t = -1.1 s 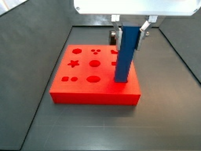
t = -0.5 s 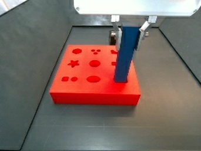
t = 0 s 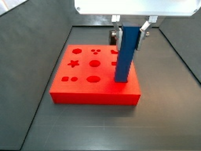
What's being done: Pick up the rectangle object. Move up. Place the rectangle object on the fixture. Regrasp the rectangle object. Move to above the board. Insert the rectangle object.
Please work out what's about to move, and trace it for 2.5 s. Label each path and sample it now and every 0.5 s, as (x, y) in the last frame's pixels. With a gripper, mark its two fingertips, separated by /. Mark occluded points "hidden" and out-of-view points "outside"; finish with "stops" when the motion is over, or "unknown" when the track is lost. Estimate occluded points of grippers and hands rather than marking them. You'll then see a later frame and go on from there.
blue rectangular peg: (126, 54) (128, 52) (127, 54) (126, 55) (124, 58) (121, 63)
gripper: (137, 49)/(121, 49) (139, 48)/(122, 48) (138, 49)/(121, 49) (137, 50)/(120, 50) (135, 53)/(119, 53) (131, 60)/(116, 60)

